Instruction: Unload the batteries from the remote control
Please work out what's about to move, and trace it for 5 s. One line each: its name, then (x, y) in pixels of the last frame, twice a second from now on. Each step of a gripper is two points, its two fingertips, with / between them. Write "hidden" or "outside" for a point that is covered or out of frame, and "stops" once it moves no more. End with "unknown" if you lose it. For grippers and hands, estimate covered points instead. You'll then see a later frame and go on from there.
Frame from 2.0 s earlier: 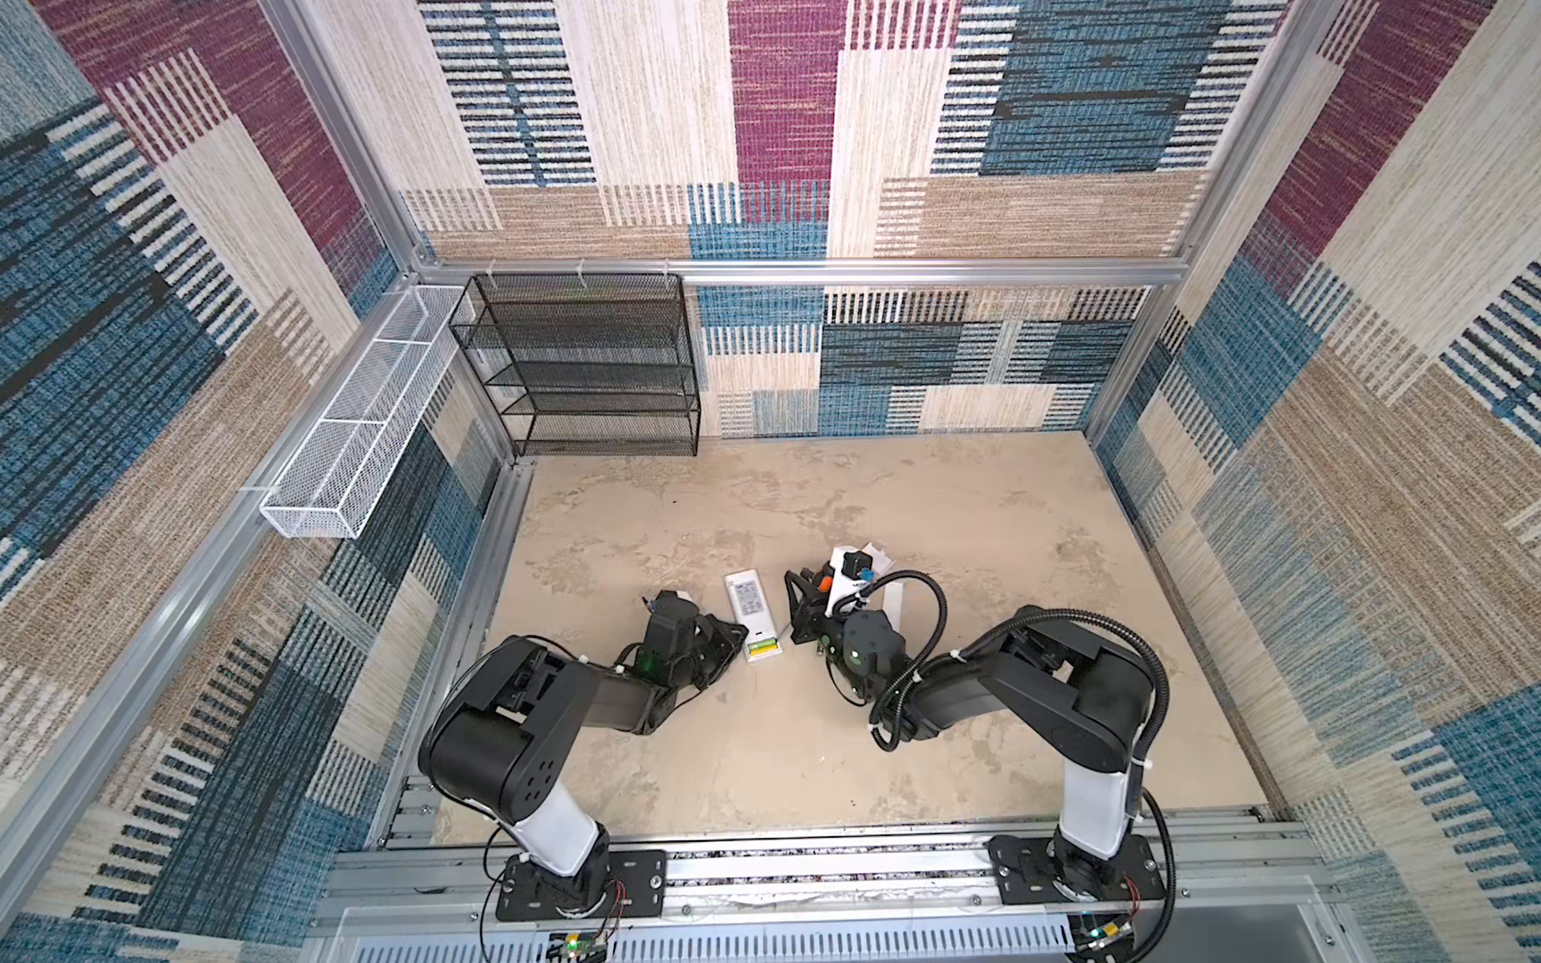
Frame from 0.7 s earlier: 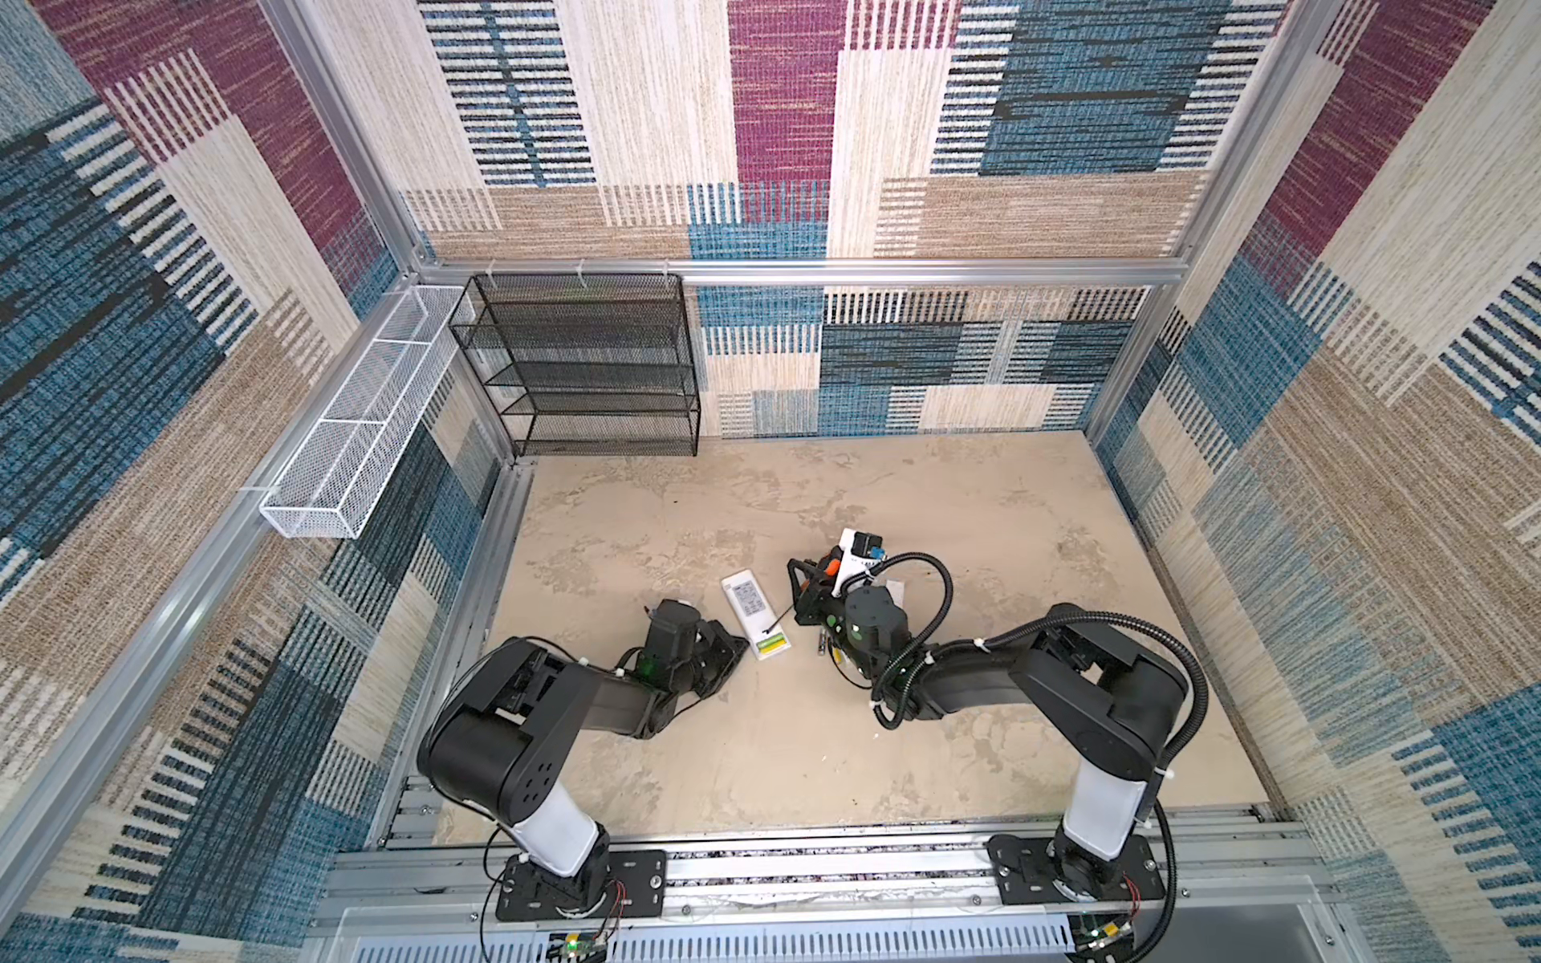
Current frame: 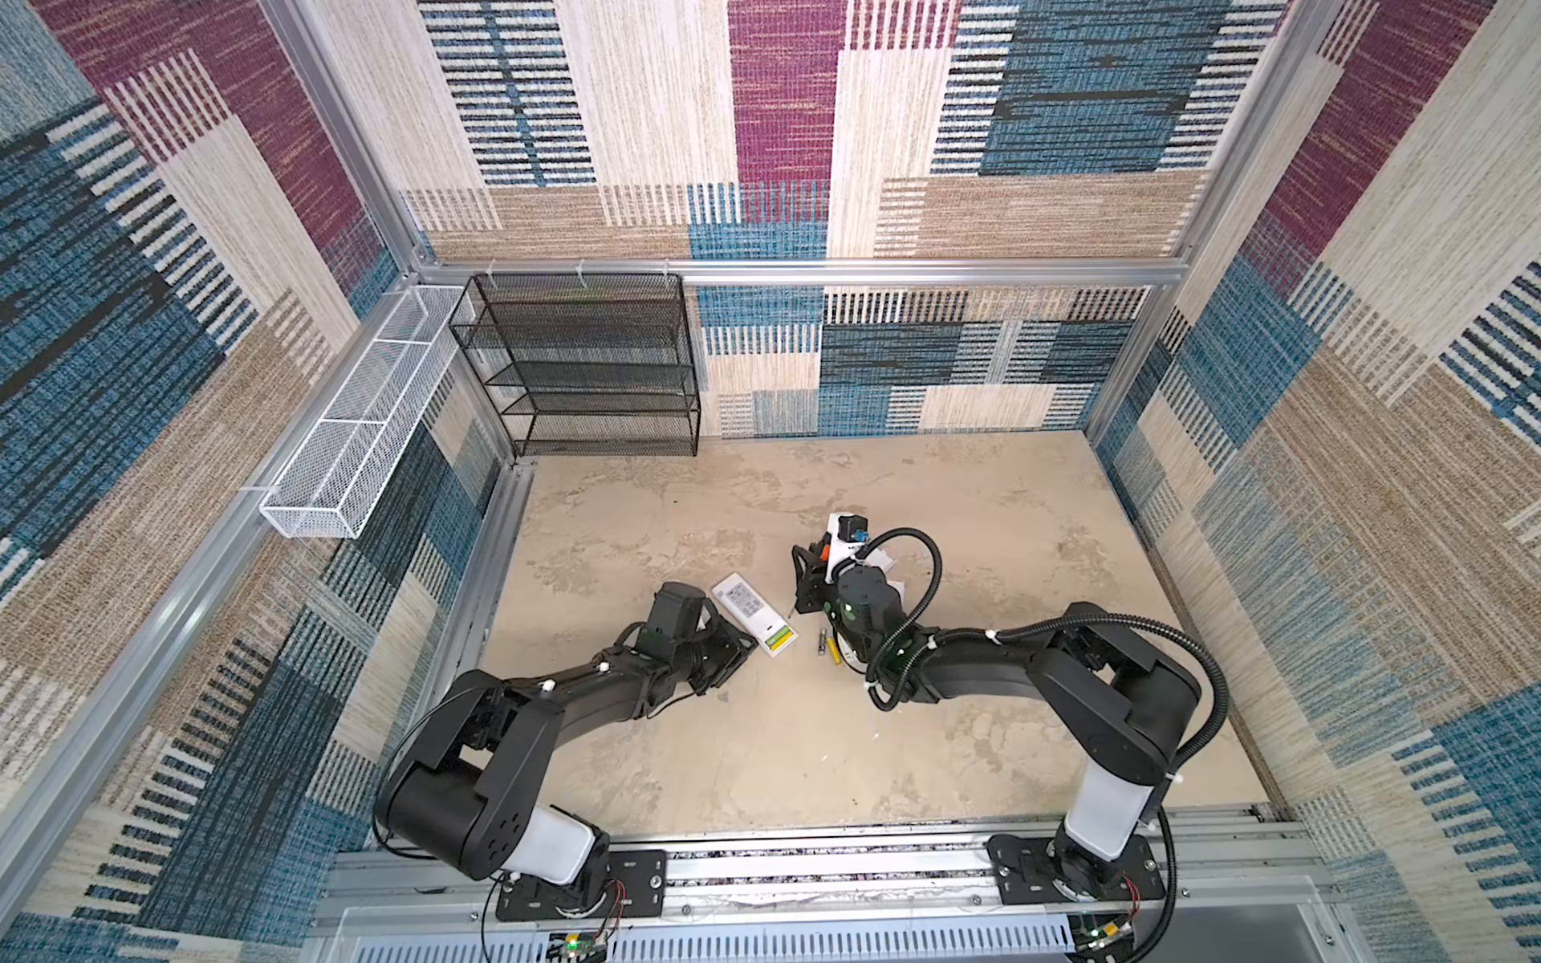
white remote control with gray label: (754, 614) (757, 614) (759, 613) (762, 612) (766, 612) (766, 614) (769, 613) (777, 611) stops
orange-handled screwdriver: (811, 578) (807, 579) (804, 581) (799, 592) (787, 616) (798, 607) (803, 569) (798, 563) (803, 562) (810, 562) (827, 542)
robot's left gripper: (745, 655)/(756, 642) (741, 635)/(761, 617) (744, 634)/(761, 619) (747, 631)/(764, 616) (754, 633)/(770, 620) (755, 638)/(769, 626) (759, 643)/(773, 628) (771, 632)/(781, 619) (770, 636)/(780, 624) (768, 638)/(779, 626) (748, 615)/(766, 605)
robot's right gripper: (794, 550)/(808, 548) (787, 552)/(802, 550) (783, 557)/(797, 554) (780, 560)/(793, 556) (759, 590)/(772, 584) (778, 585)/(791, 580) (775, 548)/(788, 545) (772, 548)/(784, 546) (777, 533)/(789, 531) (786, 547)/(797, 545) (801, 509)/(812, 508)

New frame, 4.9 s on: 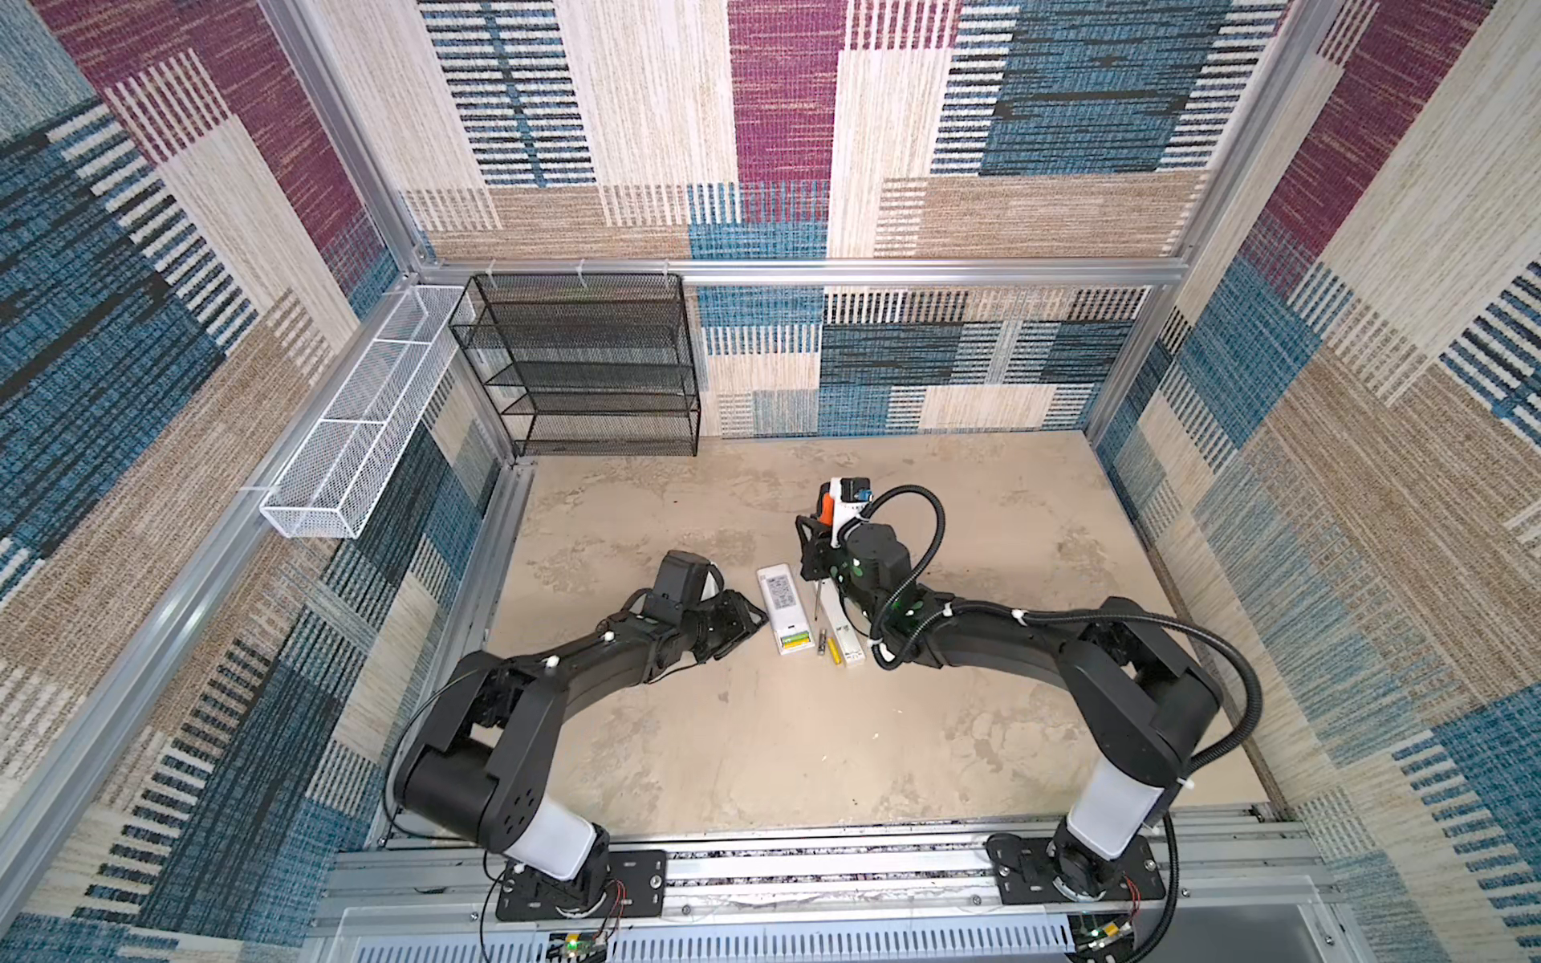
orange-handled screwdriver: (824, 547) (843, 525) (850, 532) (852, 527) (852, 537) (842, 562) (828, 592) (816, 599) stops
robot's left gripper: (751, 631)/(767, 618) (797, 582)/(822, 591) (833, 596)/(849, 604) (834, 600)/(837, 602) (833, 609)/(834, 611) (782, 602)/(817, 631) (754, 613)/(779, 608) (759, 622)/(783, 612) stops
robot's right gripper: (798, 519)/(810, 518) (810, 503)/(820, 504) (816, 510)/(826, 511) (832, 496)/(856, 500) (820, 519)/(829, 520) (836, 521)/(849, 519) (799, 564)/(812, 554) (786, 574)/(798, 563) stops

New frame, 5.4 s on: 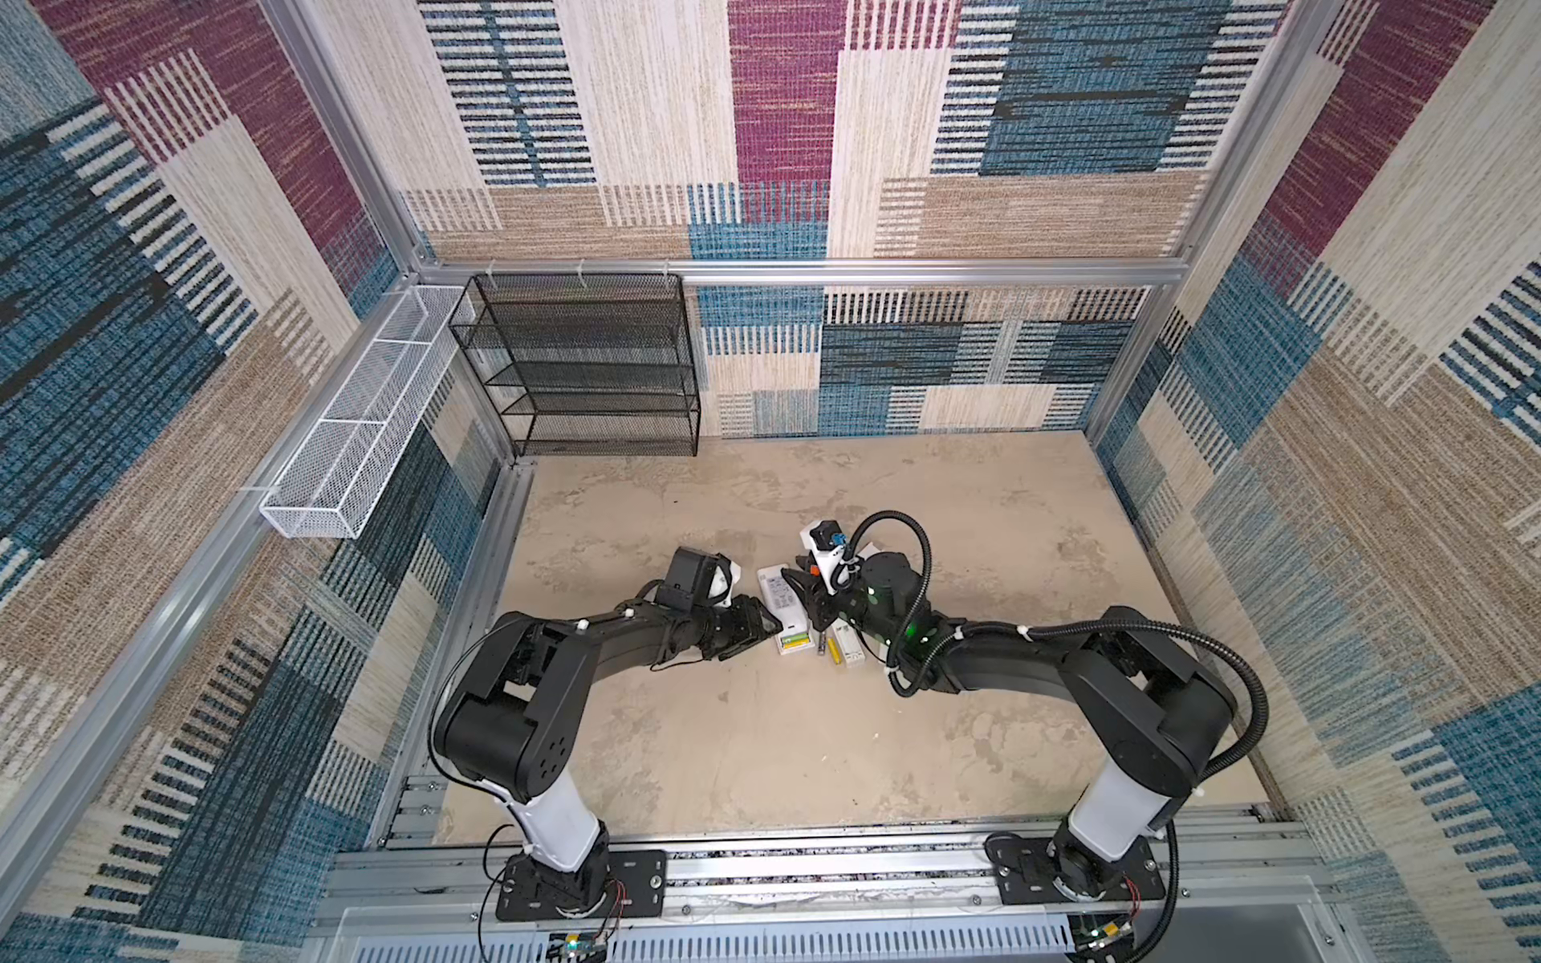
robot's right gripper: (782, 572)/(795, 562) (783, 571)/(796, 560) (780, 572)/(793, 562) (783, 581)/(796, 569) (785, 593)/(796, 579) (811, 592)/(822, 580) (829, 604)/(839, 599) (815, 590)/(825, 582) (814, 591)/(824, 582) (826, 591)/(836, 585) (830, 586)/(838, 583)

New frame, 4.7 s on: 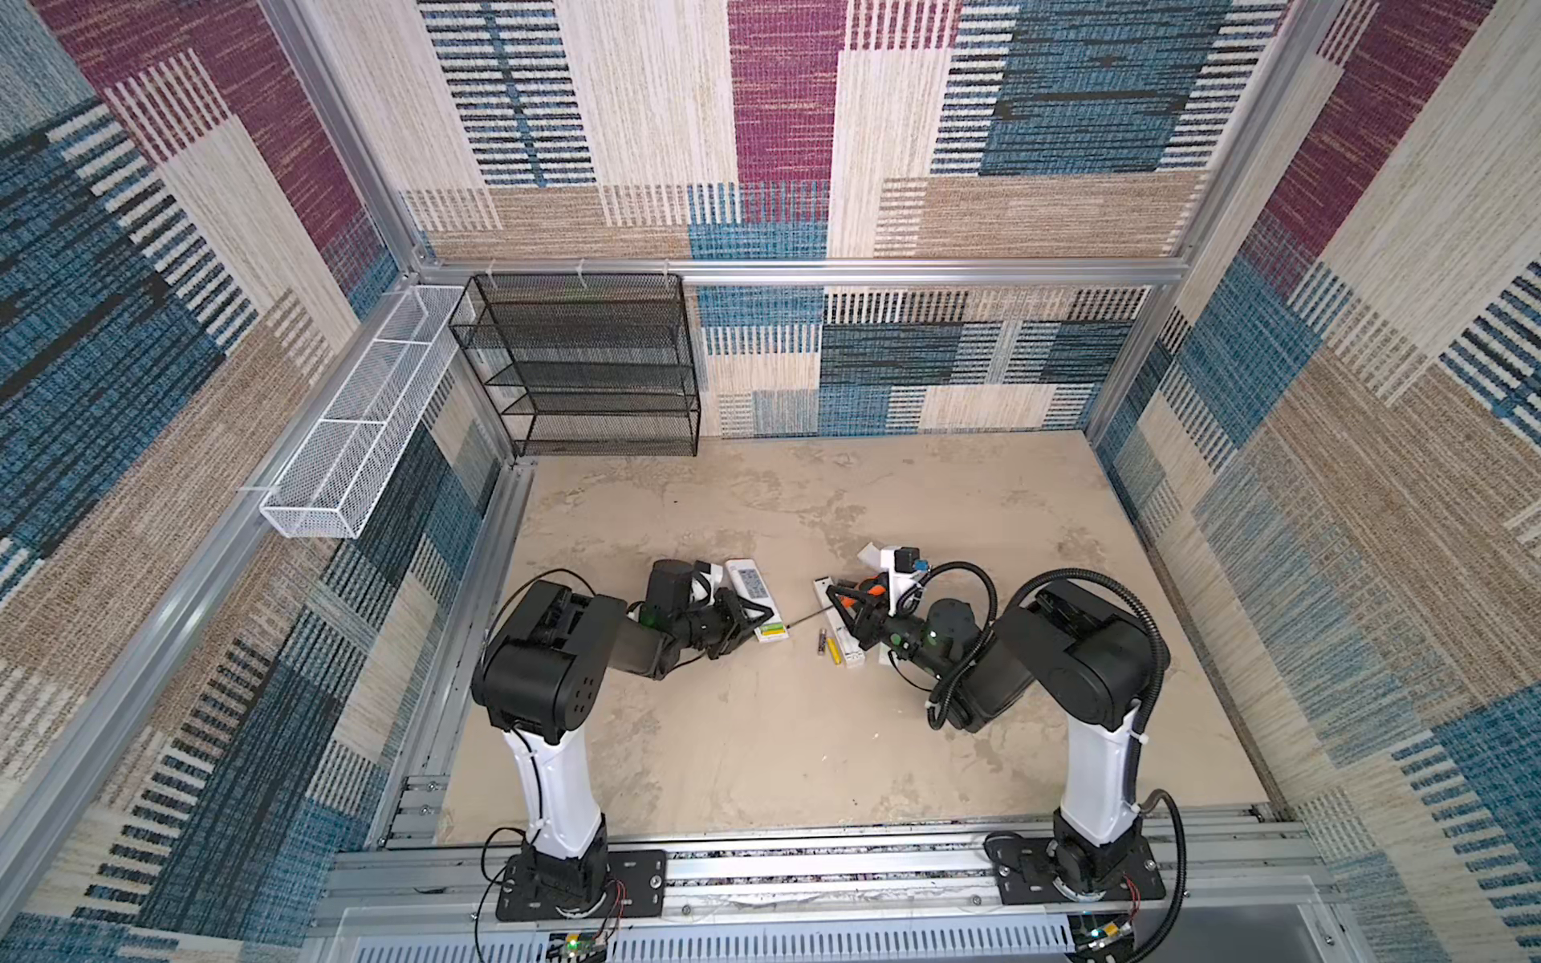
orange-handled screwdriver: (836, 607) (838, 592) (828, 590) (826, 592) (826, 592) (821, 588) (816, 584) (816, 580) (828, 592) stops
robot's right gripper: (829, 589)/(838, 585) (827, 575)/(835, 570) (819, 574)/(829, 569) (815, 577)/(824, 571) (814, 578)/(824, 573) (809, 571)/(819, 567) (798, 571)/(807, 565) (793, 570)/(802, 563) (805, 580)/(812, 575) (816, 576)/(820, 573) (800, 572)/(810, 567)

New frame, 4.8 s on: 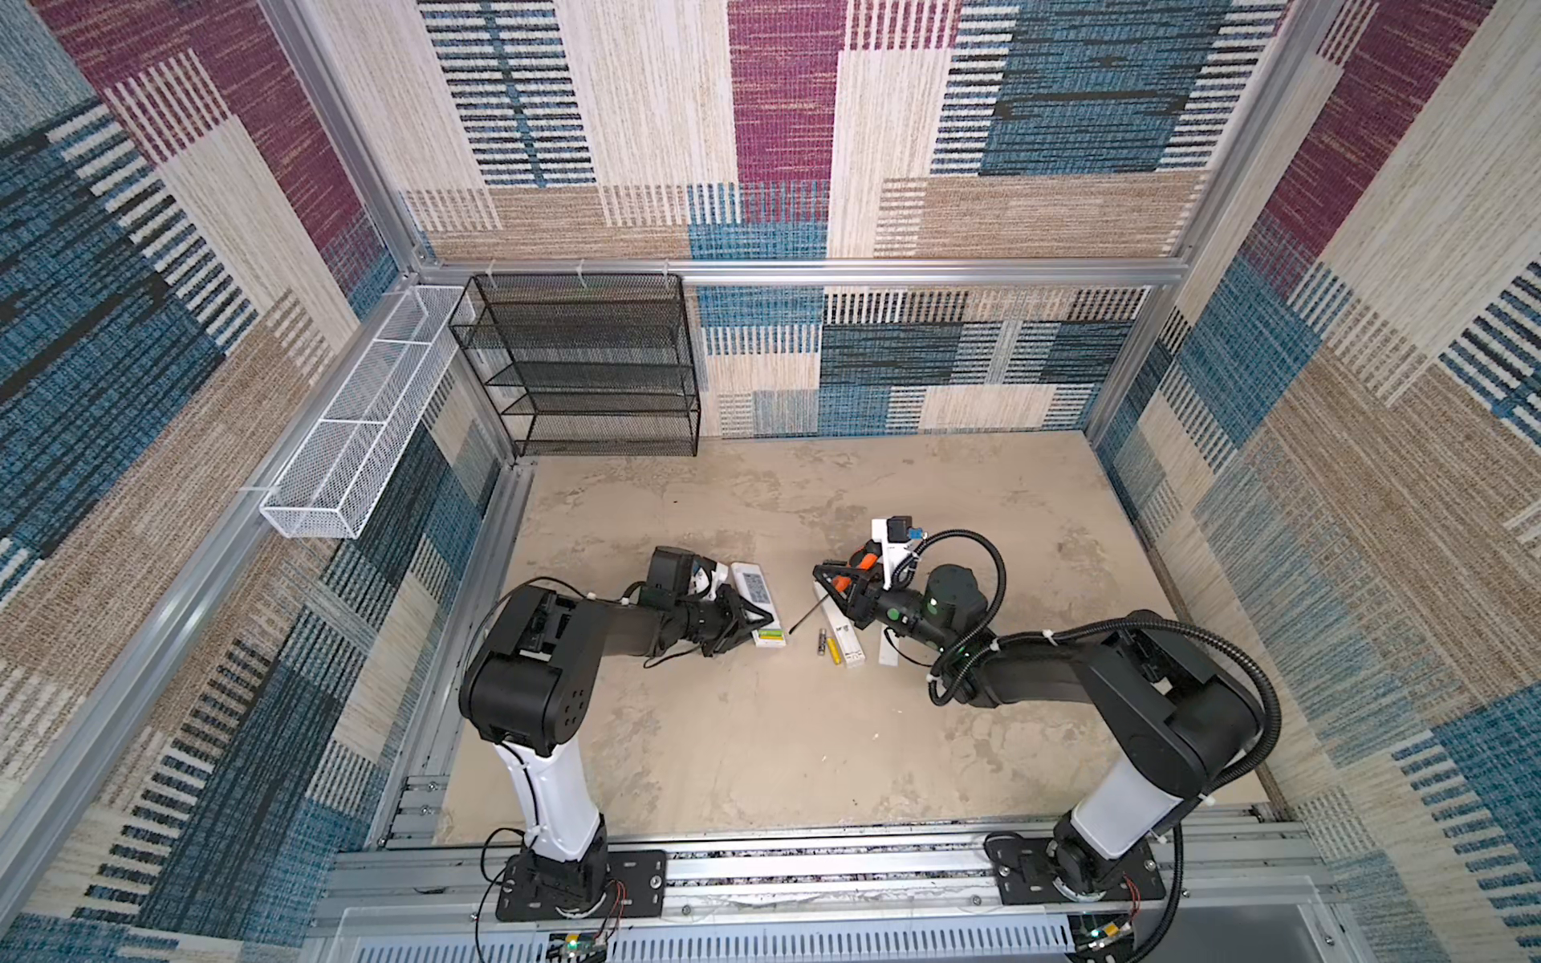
yellow battery: (768, 636) (768, 638) (773, 636) (772, 637) (763, 636) (764, 633) (778, 640) (792, 648) (800, 643) stops
robot's right gripper: (815, 570)/(823, 566) (796, 579)/(806, 574) (796, 578)/(806, 573) (792, 583)/(803, 576) (787, 582)/(797, 575) (800, 586)/(809, 579) (830, 598)/(841, 593) (830, 593)/(841, 587) (807, 594)/(817, 585) (795, 589)/(804, 579) (789, 587)/(798, 576)

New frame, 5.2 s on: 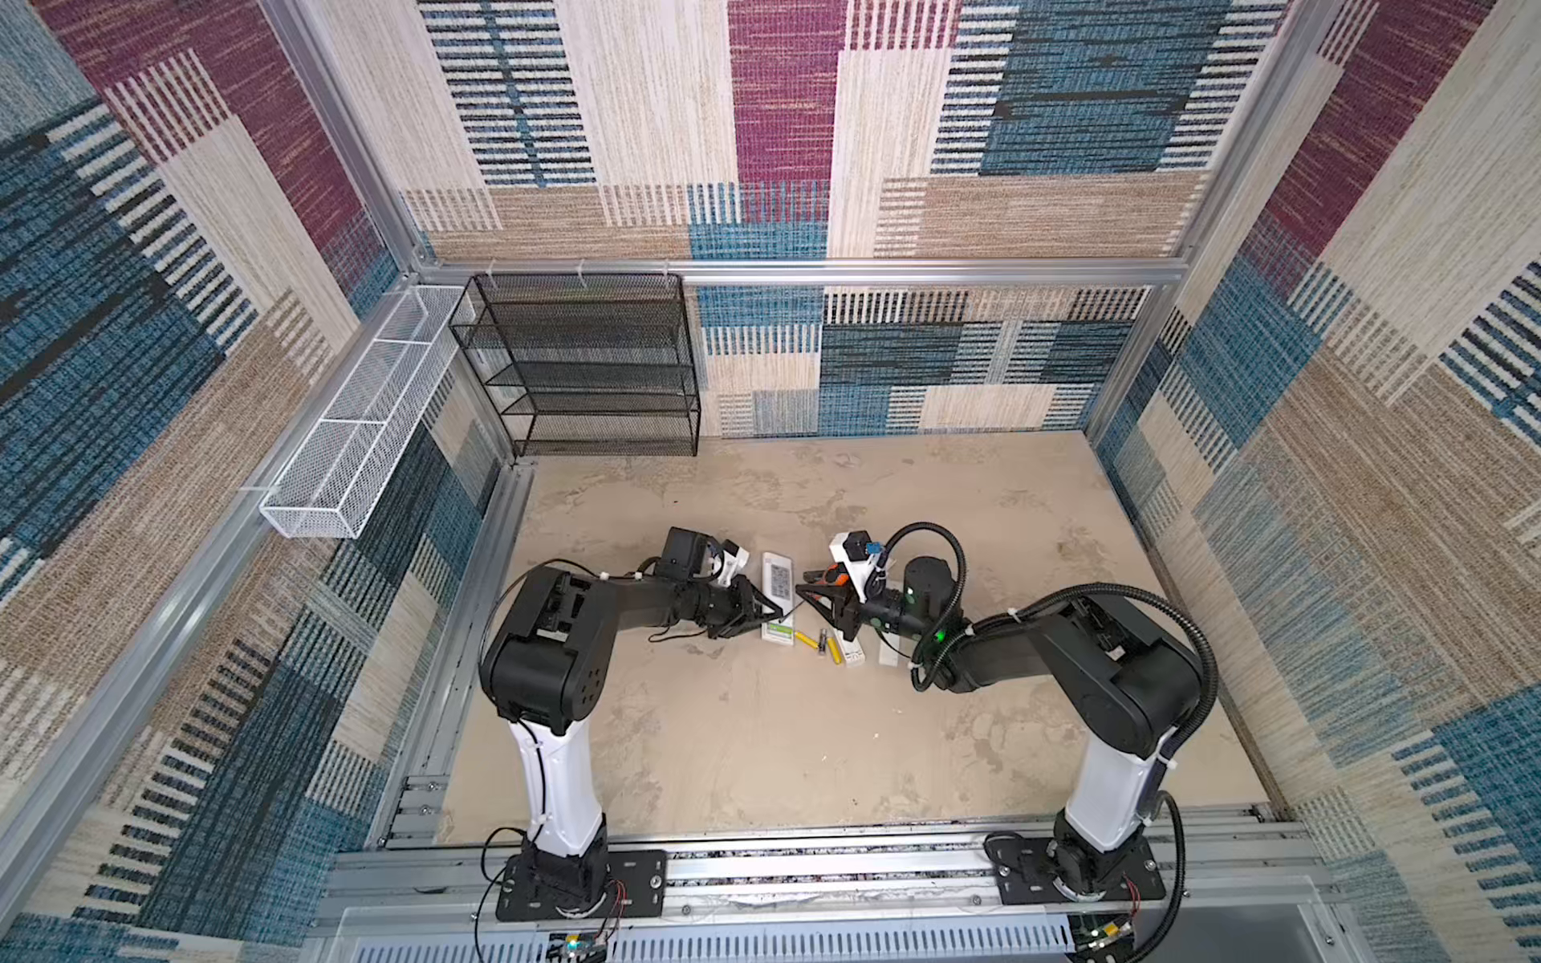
orange-handled screwdriver: (816, 592) (807, 587) (804, 578) (804, 580) (800, 576) (798, 578) (799, 590) (783, 578) stops
robot's right gripper: (796, 590)/(803, 579) (786, 594)/(789, 580) (786, 589)/(785, 576) (794, 594)/(794, 582) (786, 587)/(786, 576) (787, 597)/(787, 585) (786, 601)/(787, 588) (766, 597)/(765, 584) (784, 598)/(785, 586) (767, 603)/(768, 590) (771, 601)/(771, 589)

